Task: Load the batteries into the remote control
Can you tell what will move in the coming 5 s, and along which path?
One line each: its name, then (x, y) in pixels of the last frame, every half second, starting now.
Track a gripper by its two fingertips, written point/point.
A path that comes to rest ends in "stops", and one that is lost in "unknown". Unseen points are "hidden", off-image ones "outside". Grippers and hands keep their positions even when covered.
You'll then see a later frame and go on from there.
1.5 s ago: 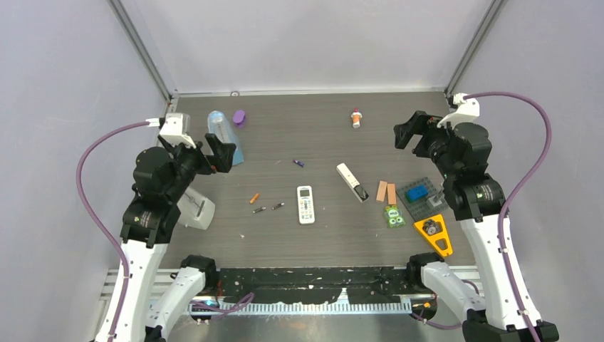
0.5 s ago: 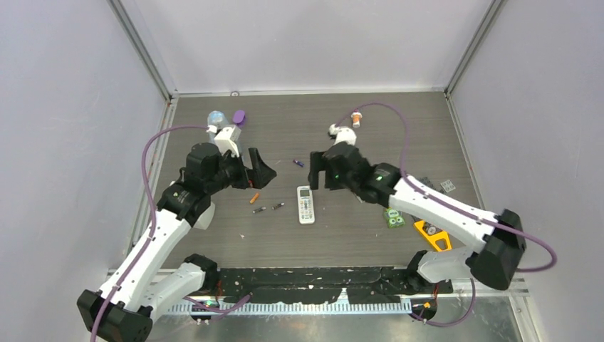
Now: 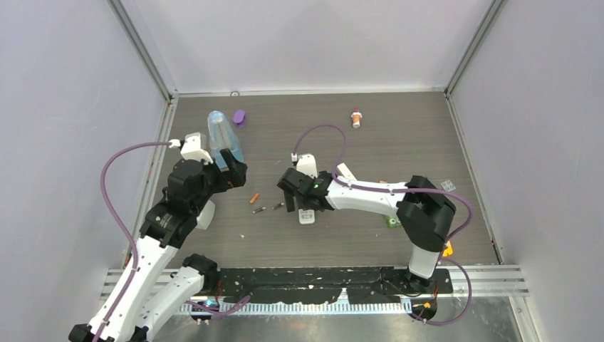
white remote control: (306, 204) (310, 202) (314, 200) (296, 176) (281, 174) (280, 174) (278, 175) (266, 184) (265, 193) (270, 201) (272, 215)
robot's left gripper: (217, 170)/(245, 165) (216, 174)/(244, 167) (221, 175)/(249, 171) (248, 164)/(269, 169) (256, 155)/(272, 163) (280, 155)/(282, 156) (276, 161)/(279, 159) (259, 174)/(267, 167) (253, 181)/(263, 172) (238, 168)/(259, 177) (262, 201)/(268, 214)
robot's right gripper: (295, 203)/(320, 198) (298, 213)/(321, 207) (308, 209)/(323, 206) (292, 187)/(302, 183) (283, 187)/(283, 183) (283, 186)/(282, 183) (278, 184)/(280, 182) (261, 204)/(278, 190) (264, 201)/(268, 198) (276, 210)/(277, 206) (284, 226)/(283, 221)

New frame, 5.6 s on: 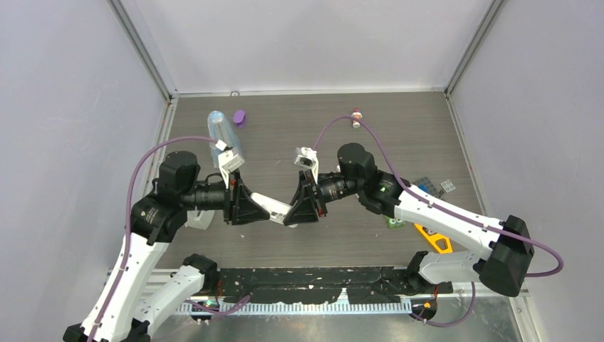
white remote control: (273, 209) (274, 213) (276, 211) (288, 207) (294, 218) (297, 218) (298, 218) (298, 217) (296, 216) (294, 214) (290, 208)
robot's left gripper: (268, 208)/(270, 215) (267, 208)/(271, 217) (270, 208)/(273, 212) (281, 207)/(284, 206) (289, 216)/(292, 213) (291, 216)/(295, 213) (292, 216)/(295, 213) (291, 215)/(295, 212) (289, 213)/(293, 211) (287, 210)/(292, 208) (282, 203)/(288, 201)
robot's right gripper: (284, 222)/(284, 216) (286, 224)/(286, 218) (286, 226)/(288, 206) (310, 194)/(329, 190) (306, 207)/(318, 208) (300, 216)/(314, 218) (301, 215)/(315, 217) (301, 212)/(314, 217) (301, 208)/(309, 214) (301, 206)/(308, 213) (301, 190)/(309, 195)

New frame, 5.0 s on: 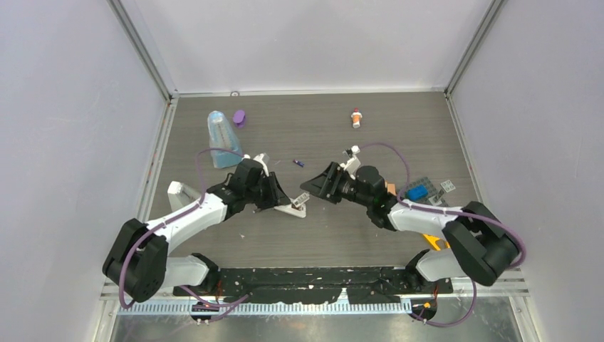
white remote control: (290, 208) (281, 203) (285, 213) (288, 223) (288, 227) (285, 217) (274, 210) (238, 202) (225, 198) (219, 197) (211, 196)
robot's left gripper: (283, 202)/(288, 201) (278, 200)/(283, 200) (287, 209)/(291, 211) (289, 222)/(291, 227) (289, 223)/(291, 231) (291, 199)/(292, 206) (276, 190)/(279, 194) (237, 185)/(242, 190) (224, 183)/(230, 186) (219, 182)/(226, 185) (206, 180)/(212, 182)
robot's right gripper: (302, 186)/(311, 191) (317, 186)/(335, 185) (302, 219)/(313, 203) (293, 249)/(297, 227) (290, 247)/(291, 241) (282, 233)/(282, 227) (282, 222)/(290, 206) (278, 195)/(297, 197) (278, 206)/(292, 212) (273, 202)/(285, 208) (284, 205)/(288, 206)

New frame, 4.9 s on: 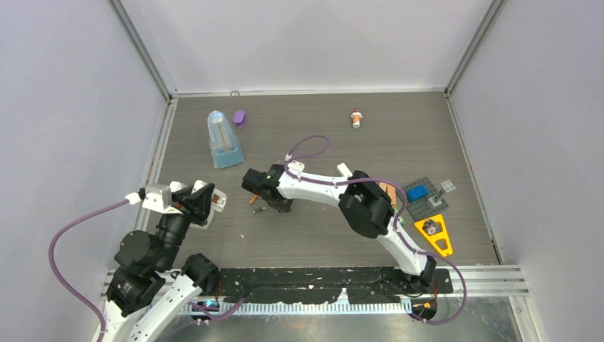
white remote control: (210, 196) (216, 197) (252, 204) (280, 210) (284, 211) (284, 212) (283, 213) (281, 214) stops
small black battery: hidden hidden hidden (302, 197) (291, 211) (286, 215) (284, 215) (282, 215) (283, 218) stops
robot's left gripper: (206, 180)/(212, 182) (212, 181)/(218, 182) (253, 187)/(258, 189) (282, 189)/(285, 189) (285, 189)/(287, 187) (284, 193)/(286, 191) (283, 193)/(285, 191) (282, 194)/(285, 192) (282, 198)/(284, 196) stops
robot's right gripper: (283, 205)/(288, 207) (294, 205)/(296, 206) (300, 185)/(302, 184) (300, 189)/(301, 187) (287, 209)/(288, 207) (283, 208)/(284, 206) (283, 211)/(284, 209) (280, 217)/(283, 212) (284, 216)/(291, 209) stops

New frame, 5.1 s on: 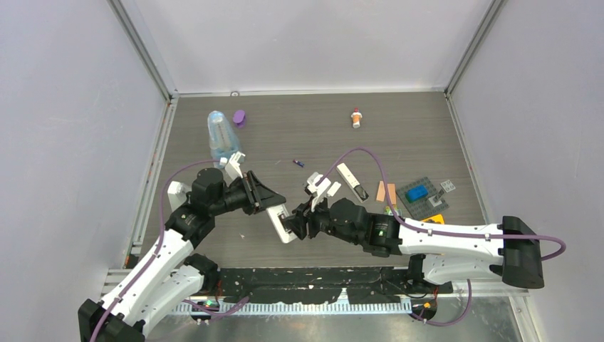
white remote control: (281, 219) (278, 218) (286, 212) (278, 207) (259, 203) (258, 204) (257, 205) (257, 207) (258, 207) (261, 208) (265, 209)
small black battery: (284, 222) (278, 225) hidden (305, 204) hidden hidden hidden hidden hidden hidden hidden
robot's left gripper: (282, 200)/(284, 198) (275, 206)/(280, 204) (289, 193)/(295, 193) (285, 192)/(291, 193) (256, 186)/(263, 185) (253, 187)/(259, 186) (254, 188)/(261, 187) (255, 190)/(261, 189) (257, 189)/(263, 188) stops
robot's right gripper: (284, 220)/(292, 211) (286, 217)/(297, 210) (312, 217)/(323, 215) (313, 220)/(324, 219) (314, 198)/(330, 195) (317, 195)/(329, 190) (315, 193)/(329, 186) (317, 192)/(323, 190) (315, 194)/(325, 190) (317, 194)/(320, 193) (317, 198)/(323, 195)

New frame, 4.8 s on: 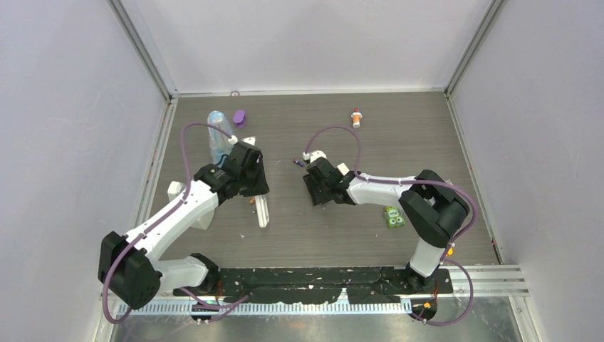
white remote control: (261, 208) (269, 211) (280, 213) (290, 211) (293, 212) (291, 212) (291, 213) (292, 214) (293, 210) (293, 206) (295, 202)
robot's left gripper: (261, 189)/(267, 189) (262, 191)/(268, 190) (279, 195)/(284, 193) (288, 191)/(291, 189) (292, 192)/(295, 190) (291, 193)/(294, 190) (292, 193)/(295, 191) (292, 194)/(296, 191) (292, 188)/(296, 186) (292, 184)/(295, 182) (293, 181)/(296, 178)
robot's right gripper: (314, 198)/(324, 193) (321, 197)/(323, 196) (300, 204)/(303, 203) (292, 205)/(295, 203) (292, 203)/(295, 201) (292, 206)/(296, 203) (291, 209)/(299, 203) (288, 208)/(308, 196) (297, 197)/(313, 202) (301, 203)/(311, 219) (295, 196)/(301, 215)

